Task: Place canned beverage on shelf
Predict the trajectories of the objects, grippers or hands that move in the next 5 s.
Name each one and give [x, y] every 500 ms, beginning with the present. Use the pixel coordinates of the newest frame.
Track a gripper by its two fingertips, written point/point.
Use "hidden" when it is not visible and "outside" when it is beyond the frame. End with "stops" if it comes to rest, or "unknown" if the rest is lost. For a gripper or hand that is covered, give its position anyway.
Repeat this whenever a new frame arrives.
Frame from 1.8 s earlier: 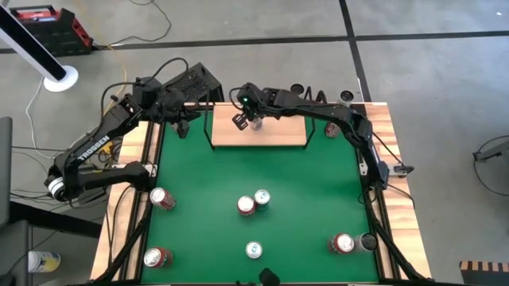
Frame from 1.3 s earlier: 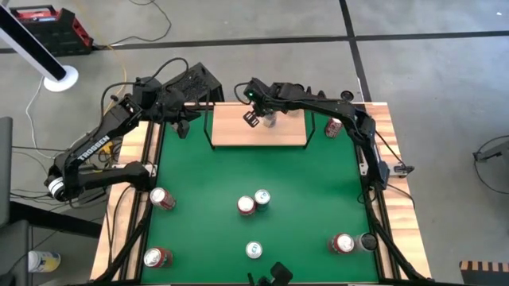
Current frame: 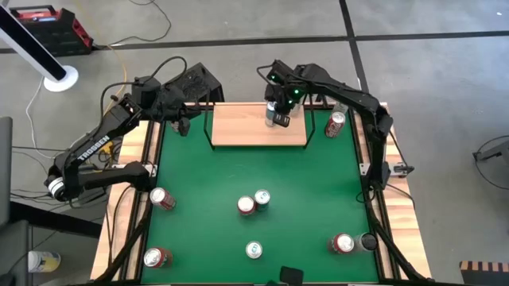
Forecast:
blue and silver slim can: [271, 114] [272, 112] [272, 109] [273, 106] stops
robot's left gripper: [201, 111]/[201, 111] [201, 111]/[201, 111] [201, 111]/[201, 111] [201, 111]/[201, 111] [201, 111]/[201, 111] [201, 111]/[201, 111] [208, 134]/[208, 134] [227, 177]/[227, 177] [246, 199]/[246, 201] [247, 200]/[246, 214] [250, 195]/[250, 215]
robot's right gripper: [274, 115]/[274, 115] [272, 115]/[272, 115] [273, 110]/[273, 110] [273, 105]/[273, 105] [275, 102]/[275, 102] [273, 102]/[274, 101] [274, 129]/[274, 129] [299, 166]/[299, 166] [312, 185]/[312, 185] [294, 195]/[294, 194] [290, 199]/[290, 199]

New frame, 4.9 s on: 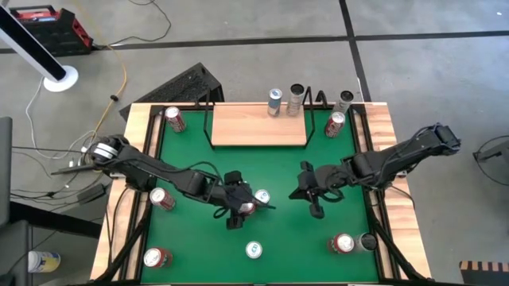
bright red soda can: [247, 206] [248, 205] [248, 185] [246, 140] [249, 103] [254, 103] [254, 104] [252, 105] stops
robot's left gripper: [250, 194]/[250, 215] [250, 195]/[251, 215] [245, 189]/[245, 205] [248, 130]/[249, 145] [251, 94]/[253, 107] [258, 93]/[260, 105] [256, 93]/[259, 105] [255, 94]/[257, 106] stops
robot's right gripper: [290, 199]/[290, 198] [290, 198]/[290, 198] [292, 196]/[292, 195] [287, 173]/[287, 172] [280, 137]/[280, 137] stops

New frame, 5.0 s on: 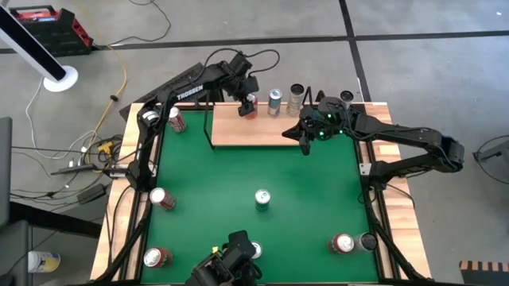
maroon Dr Pepper can: [175, 119] [175, 119] [175, 119] [175, 119] [175, 119] [175, 119] [175, 119] [175, 119] [179, 117] [196, 99] [212, 81]
robot's left gripper: [253, 97]/[256, 108] [254, 96]/[257, 111] [257, 85]/[260, 101] [255, 72]/[259, 88] [205, 68]/[210, 85] [167, 88]/[181, 97] [169, 103]/[184, 110] [170, 109]/[184, 118] [170, 112]/[179, 119] [168, 91]/[178, 99] [198, 63]/[207, 73]
robot's right gripper: [282, 134]/[282, 134] [282, 133]/[282, 133] [282, 134]/[282, 133] [294, 113]/[295, 112] [312, 105]/[312, 105] [308, 102]/[309, 101] [305, 104]/[306, 104] stops

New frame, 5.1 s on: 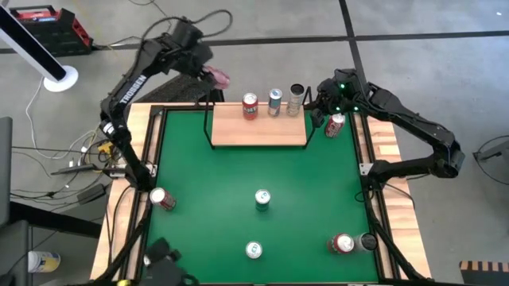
maroon Dr Pepper can: [216, 78] [224, 97] [227, 110] stops
robot's left gripper: [205, 68]/[214, 79] [217, 86]/[224, 97] [223, 97]/[228, 108] [220, 98]/[225, 109] [220, 96]/[225, 109] [221, 96]/[227, 109] [224, 86]/[230, 100] [222, 92]/[223, 107] stops

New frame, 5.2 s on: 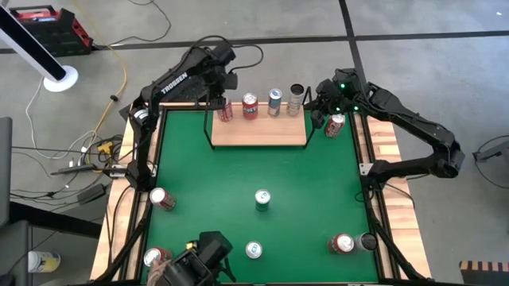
maroon Dr Pepper can: [224, 109] [224, 109] [224, 109] [225, 107] [226, 107] [225, 109] [223, 112] [221, 115] stops
robot's left gripper: [225, 92]/[225, 106] [225, 93]/[225, 106] [222, 99]/[222, 111] [223, 97]/[225, 108] [221, 99]/[226, 110] [222, 100]/[227, 112] [222, 100]/[227, 112] [223, 99]/[226, 112] [225, 95]/[229, 108] [221, 87]/[227, 100] [192, 100]/[198, 104]

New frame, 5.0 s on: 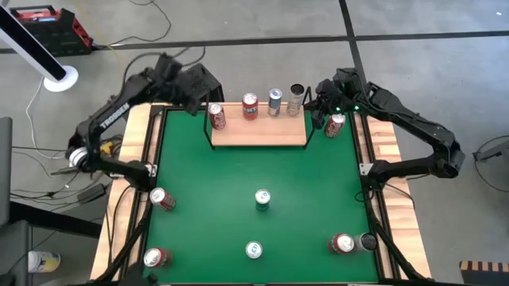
robot's left gripper: [192, 100]/[198, 104] [203, 125]/[203, 125] [214, 124]/[214, 124] [214, 119]/[214, 119] [214, 115]/[214, 115] [215, 111]/[215, 111] [209, 102]/[209, 102] stops
robot's right gripper: [303, 107]/[303, 106] [303, 107]/[303, 106] [303, 108]/[303, 108] [303, 108]/[303, 108] [304, 104]/[304, 104] [303, 102]/[303, 101] [272, 109]/[273, 109] [231, 114]/[231, 114] [214, 119]/[214, 118] [215, 113]/[215, 113] [218, 109]/[218, 108]

